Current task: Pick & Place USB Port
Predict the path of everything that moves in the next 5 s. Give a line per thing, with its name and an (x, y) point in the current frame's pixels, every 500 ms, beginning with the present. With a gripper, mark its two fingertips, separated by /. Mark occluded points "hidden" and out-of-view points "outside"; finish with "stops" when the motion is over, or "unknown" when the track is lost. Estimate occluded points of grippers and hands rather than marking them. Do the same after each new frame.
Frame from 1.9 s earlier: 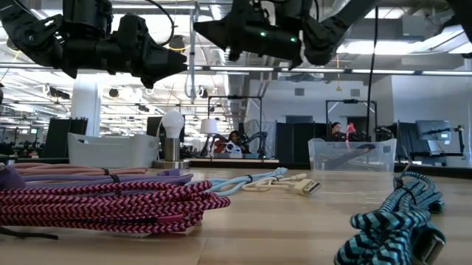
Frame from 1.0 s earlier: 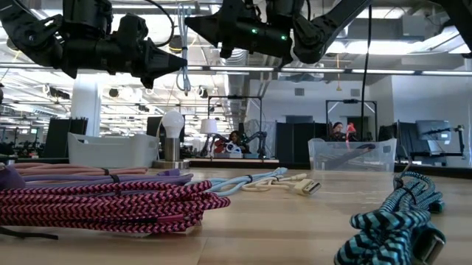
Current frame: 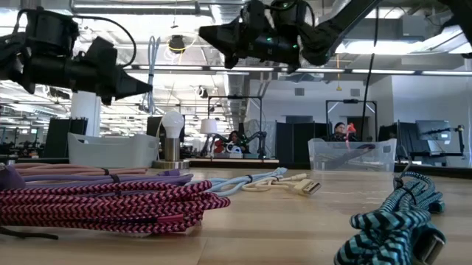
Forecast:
pale blue bundled cable: (151, 76) (145, 77) (134, 100) (126, 114) hidden hidden hidden hidden hidden hidden hidden
robot's left gripper: (151, 89)/(151, 89) (145, 89)/(145, 89) (130, 111)/(130, 110) (122, 120)/(122, 120) (119, 125)/(122, 125) (139, 104)/(140, 102) (146, 61)/(145, 60) (146, 53)/(145, 52) stops
robot's right gripper: (201, 29)/(200, 31) (250, 40)/(250, 40) (292, 35)/(292, 35) (300, 37)/(300, 37) (302, 30)/(302, 30) (303, 22)/(303, 22) (302, 20)/(302, 21) (321, 48)/(319, 50) (358, 74)/(353, 80) (381, 67)/(376, 76) (372, 102)/(363, 105)

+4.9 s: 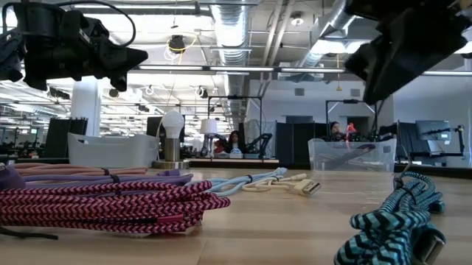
teal and black braided cable: (395, 221) (396, 221) (397, 222) (391, 217) (341, 168) (328, 79) (353, 91) (354, 107) (349, 134) (351, 152) (352, 154)
robot's left gripper: (147, 55)/(146, 55) (147, 57)/(146, 57) (148, 62)/(148, 62) (151, 75)/(151, 74) stops
robot's right gripper: (378, 94)/(370, 99) (408, 121)/(380, 123) (426, 162)/(371, 158) (426, 167)/(416, 167) (393, 148)/(393, 148) (362, 63)/(362, 63) (381, 84)/(381, 84) (365, 98)/(365, 98) (358, 130)/(358, 130) (361, 152)/(362, 151) (351, 127)/(353, 124)

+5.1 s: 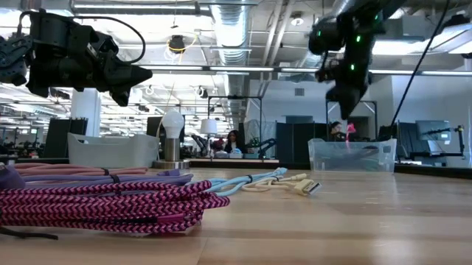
cream USB cable: (282, 184) (282, 184) (282, 184) (282, 184) (282, 184) (282, 184) (282, 184) (278, 184) (296, 182) (308, 131) (297, 105)
light blue cable with black tie: (242, 181) (242, 181) (242, 181) (242, 181) (242, 181) (242, 181) (242, 181) (242, 181) (236, 181) (207, 172) (207, 172)
robot's right gripper: (344, 120)/(346, 118) (307, 89)/(306, 90) (297, 113)/(294, 114) (288, 138)/(281, 139) (283, 129)/(273, 130) (285, 175)/(271, 171) (280, 203)/(268, 198) (272, 195)/(263, 192) (267, 182)/(267, 182) (278, 115)/(278, 115) (277, 88)/(277, 88)

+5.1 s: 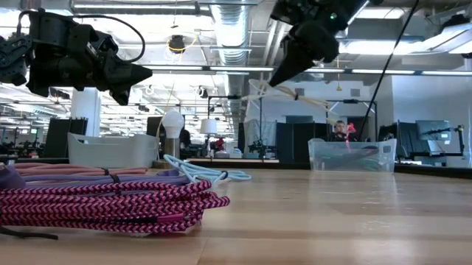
cream USB cable: (294, 99) (254, 73) (215, 71) (186, 73) (186, 72) (185, 73) (180, 74) (164, 71) (151, 81) (138, 91) (134, 106)
robot's left gripper: (151, 73)/(151, 72) (149, 39)/(145, 34) (159, 41)/(151, 29) (164, 54)/(158, 43) (162, 50)/(160, 47) (161, 49)/(161, 49) (160, 48)/(160, 48) (144, 42)/(144, 42) (127, 46)/(127, 46) (120, 67)/(120, 67) (120, 81)/(120, 81)
robot's right gripper: (271, 84)/(271, 84) (240, 50)/(240, 50) (197, 61)/(197, 61) (174, 52)/(174, 52) (173, 51)/(173, 51) (177, 52)/(177, 52) (229, 44)/(229, 43) (292, 42)/(292, 42) (339, 37)/(339, 37) (349, 41)/(349, 41) (351, 31)/(351, 31)

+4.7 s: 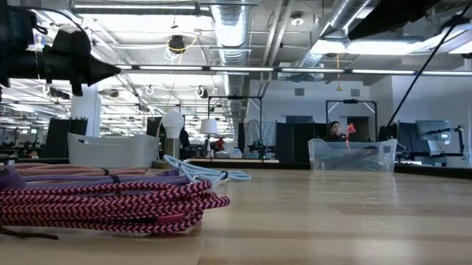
cream USB cable: (133, 94) (134, 111) (133, 125) (131, 138) (131, 144) (129, 140) (130, 130) (132, 129) (133, 136) (134, 140) (134, 141)
robot's left gripper: (120, 72)/(120, 72) (120, 85)/(120, 85) (122, 104)/(122, 104) (122, 121)/(122, 121) (118, 128)/(120, 128) (115, 126)/(125, 126) (122, 105)/(132, 104) (123, 112)/(132, 111) (133, 113)/(134, 113) (129, 115)/(140, 110) (144, 92)/(147, 81)
robot's right gripper: (350, 36)/(350, 36) (351, 31)/(351, 31) (349, 28)/(349, 28) (347, 24)/(347, 24) stops

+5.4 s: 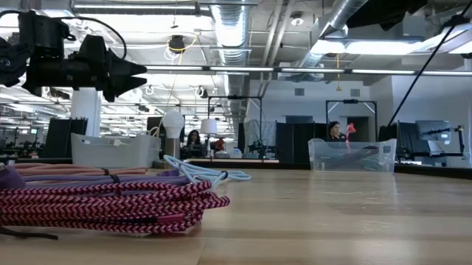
robot's left gripper: (146, 80)/(146, 70) (145, 54)/(138, 43) (135, 7)/outside outside outside outside (115, 12)/(115, 12) (121, 24)/(121, 24) (141, 12)/(141, 12) (145, 43)/(145, 43) (124, 73)/(124, 73)
robot's right gripper: (348, 23)/(348, 23) (344, 28)/(344, 28) (344, 28)/(344, 28) (344, 28)/(344, 28) (344, 28)/(344, 28) (347, 32)/(347, 32) (349, 30)/(349, 30) (350, 33)/(350, 33) (352, 37)/(352, 37) (354, 40)/(354, 40) (356, 43)/(356, 43)

